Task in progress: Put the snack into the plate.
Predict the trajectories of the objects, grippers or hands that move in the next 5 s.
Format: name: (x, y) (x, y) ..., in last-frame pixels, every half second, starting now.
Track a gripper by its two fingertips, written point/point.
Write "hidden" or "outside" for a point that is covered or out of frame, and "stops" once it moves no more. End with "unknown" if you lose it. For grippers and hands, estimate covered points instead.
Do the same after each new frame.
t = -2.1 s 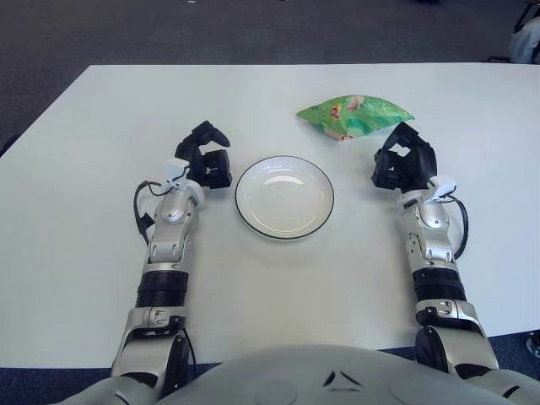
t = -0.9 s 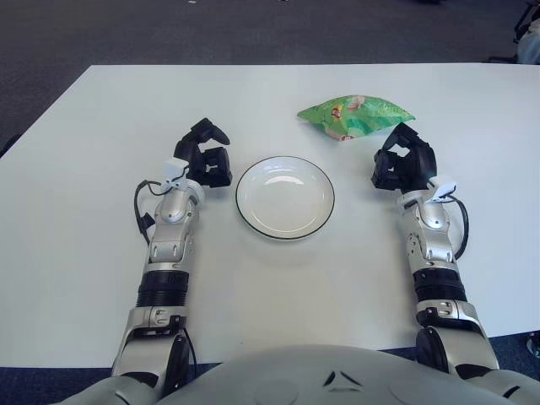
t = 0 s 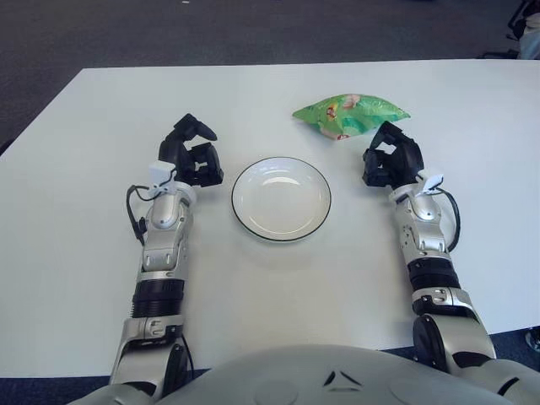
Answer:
green chips bag: (351, 115) (351, 115) (346, 116) (343, 116) (344, 116) (347, 116) (351, 116) (356, 116) (360, 116) stops
left gripper: (211, 143)/(217, 139) (205, 146)/(210, 140) (199, 150)/(204, 144) (194, 153)/(198, 147) (192, 160)/(196, 153) (193, 162)/(197, 156) (196, 163)/(201, 157) stops
right gripper: (366, 152)/(370, 148) (357, 149)/(360, 146) (351, 150)/(355, 146) (350, 148)/(354, 144) (351, 146)/(354, 142) (350, 148)/(354, 145) (348, 152)/(351, 148) (345, 155)/(347, 152) (345, 152)/(348, 147) (350, 138)/(355, 132) (354, 124)/(360, 116)

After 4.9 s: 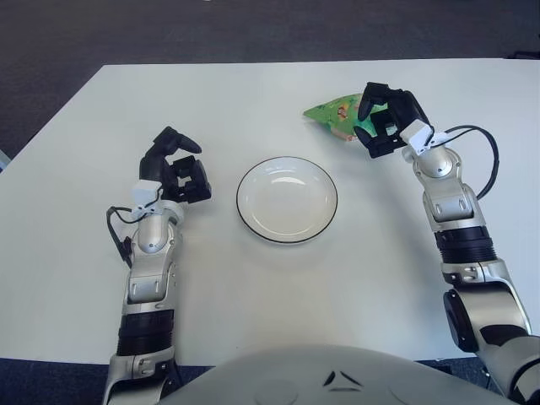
green chips bag: (364, 116) (364, 116) (364, 116) (364, 116) (364, 116) (364, 116) (364, 116) (362, 116) (361, 117) (359, 124) (360, 140)
left gripper: (197, 159)/(202, 152) (196, 167)/(201, 159) (194, 169)/(199, 160) (193, 169)/(198, 161) (193, 170)/(198, 161) (192, 170)/(197, 161) (192, 170)/(197, 162) (192, 171)/(196, 163) (189, 171)/(193, 162) stops
right gripper: (354, 127)/(360, 120) (353, 111)/(360, 103) (350, 103)/(357, 93) (352, 105)/(357, 89) (356, 108)/(358, 86) (360, 112)/(359, 83) (355, 120)/(355, 90) (350, 126)/(352, 98) (351, 129)/(353, 104) (359, 144)/(354, 112) (370, 157)/(356, 125)

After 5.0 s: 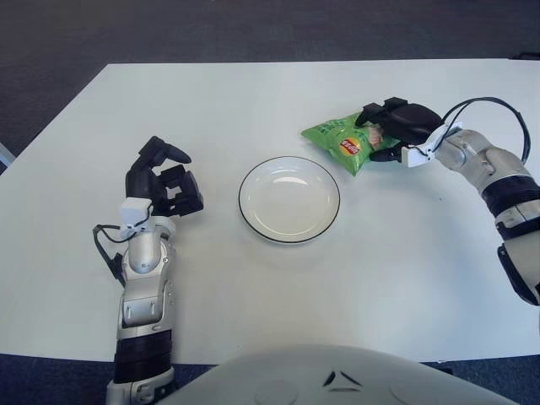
green chips bag: (360, 140) (364, 145) (363, 143) (358, 143) (355, 140) (354, 136) (355, 127) (350, 112) (333, 100) (307, 109) (297, 136)
right gripper: (370, 157)/(356, 125) (375, 150)/(359, 116) (370, 146)/(357, 112) (367, 156)/(348, 119) (364, 163)/(341, 125) (358, 158)/(341, 120) (354, 148)/(352, 110) (351, 134)/(352, 90) (340, 126)/(337, 75) (323, 134)/(307, 79) (321, 156)/(290, 106)

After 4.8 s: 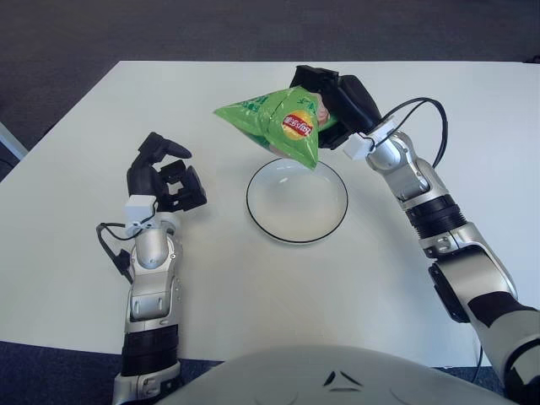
green chips bag: (294, 121) (301, 160) (306, 191) (309, 191) (312, 191) stops
right gripper: (316, 142)/(291, 89) (328, 176)/(289, 130) (341, 203)/(288, 162) (363, 197)/(292, 156) (385, 192)/(296, 150) (392, 150)/(306, 106) (403, 103)/(331, 55) (405, 96)/(364, 54) (390, 121)/(373, 91) (364, 141)/(365, 127) (357, 147)/(365, 134)

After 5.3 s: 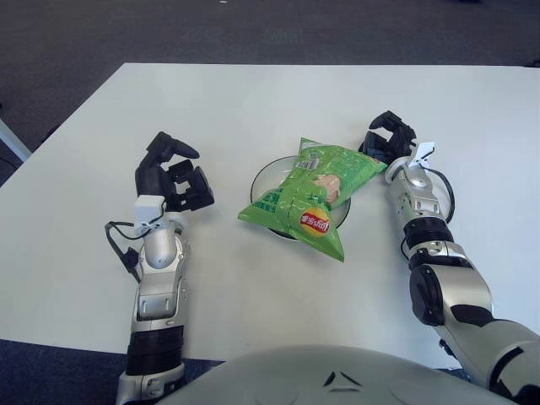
left gripper: (197, 166)/(200, 157) (197, 168)/(199, 159) (198, 168)/(201, 160) (200, 169)/(202, 161) (201, 169)/(204, 161) (202, 170)/(205, 163) (207, 169)/(210, 163) (215, 164)/(218, 160) (217, 158)/(220, 154) (221, 153)/(223, 149) (222, 153)/(224, 149)
right gripper: (362, 148)/(370, 127) (364, 144)/(365, 137) (366, 146)/(369, 141) (372, 146)/(375, 142) (383, 143)/(388, 140) (391, 135)/(397, 131) (387, 130)/(392, 132) (382, 128)/(385, 135) stops

